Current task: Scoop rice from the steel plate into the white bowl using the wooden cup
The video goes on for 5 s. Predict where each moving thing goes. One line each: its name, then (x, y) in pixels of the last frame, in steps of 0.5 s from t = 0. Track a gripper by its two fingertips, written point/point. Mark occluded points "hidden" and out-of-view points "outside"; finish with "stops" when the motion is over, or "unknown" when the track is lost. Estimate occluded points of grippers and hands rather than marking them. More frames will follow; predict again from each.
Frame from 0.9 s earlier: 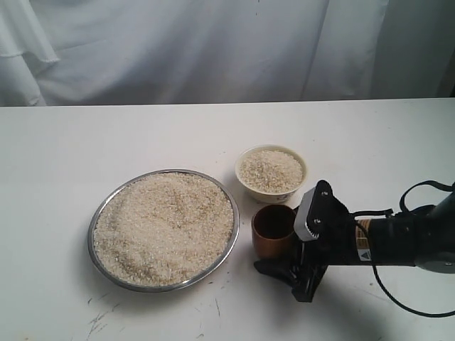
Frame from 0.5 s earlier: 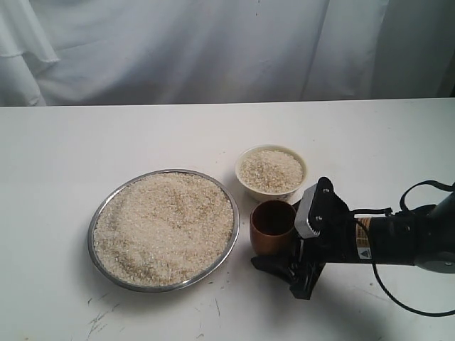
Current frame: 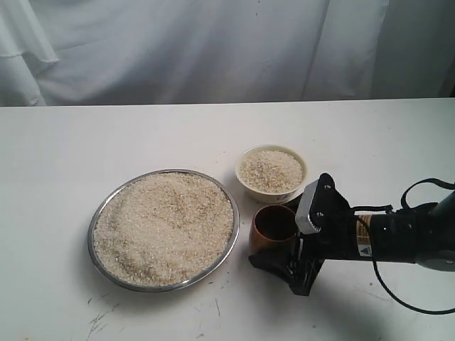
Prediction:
robot's right gripper: (254, 260)/(270, 216) (252, 233)/(271, 191) (269, 173)/(287, 150) (321, 144)/(327, 142) (362, 121)/(362, 121) (373, 104)/(373, 104) (387, 90)/(387, 90) outside outside outside outside

